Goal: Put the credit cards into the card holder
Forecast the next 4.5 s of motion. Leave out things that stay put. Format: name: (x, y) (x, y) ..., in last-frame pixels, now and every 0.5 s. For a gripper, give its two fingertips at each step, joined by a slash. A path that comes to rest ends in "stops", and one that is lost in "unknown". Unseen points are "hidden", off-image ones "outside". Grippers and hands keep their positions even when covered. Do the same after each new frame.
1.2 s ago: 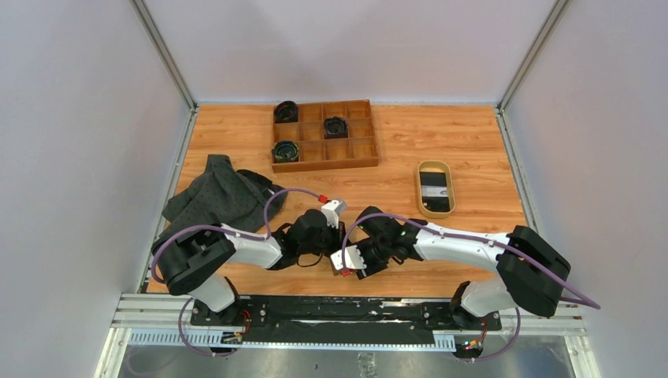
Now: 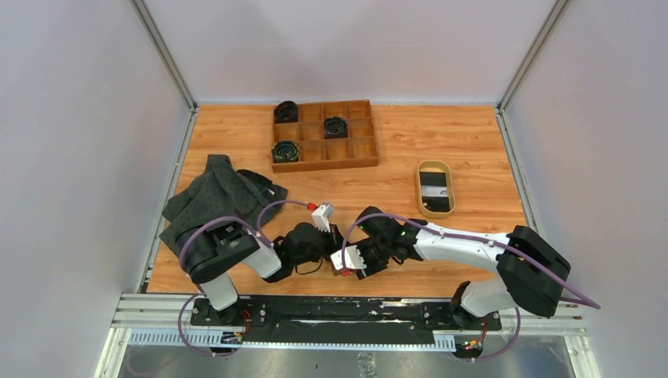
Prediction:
robot's left gripper: (357, 253)/(357, 253) (357, 253)/(357, 253) (356, 253)/(356, 253) (355, 254)/(355, 254) (357, 254)/(357, 254) (355, 261)/(360, 261) (333, 237)/(351, 244) (289, 183)/(317, 194) (286, 170)/(312, 183) (279, 175)/(303, 190)
robot's right gripper: (365, 267)/(359, 255) (365, 267)/(359, 255) (365, 268)/(359, 254) (366, 268)/(359, 254) (368, 270)/(361, 255) (373, 274)/(363, 253) (387, 258)/(380, 233) (417, 198)/(437, 169) (427, 176)/(459, 155) (431, 177)/(463, 158)

